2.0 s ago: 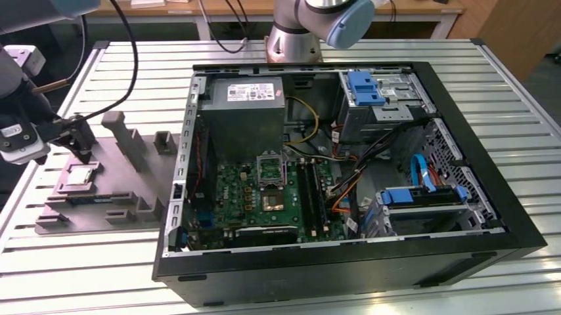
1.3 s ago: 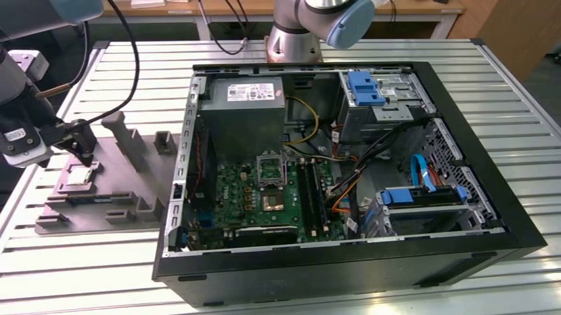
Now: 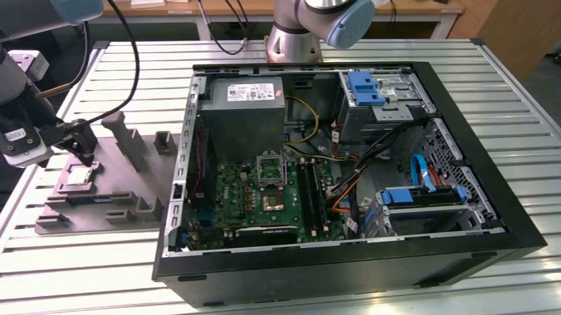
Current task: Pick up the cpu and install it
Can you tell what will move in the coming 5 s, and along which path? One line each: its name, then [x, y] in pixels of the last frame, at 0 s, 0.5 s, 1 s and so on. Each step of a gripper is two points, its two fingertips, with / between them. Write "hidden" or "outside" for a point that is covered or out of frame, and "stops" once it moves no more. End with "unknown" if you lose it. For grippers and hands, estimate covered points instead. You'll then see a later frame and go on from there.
gripper: [93, 170]/[55, 172] [95, 169]/[51, 171] [96, 172]/[55, 174] [97, 175]/[61, 177] [100, 178]/[63, 180] [100, 180]/[64, 182] stops

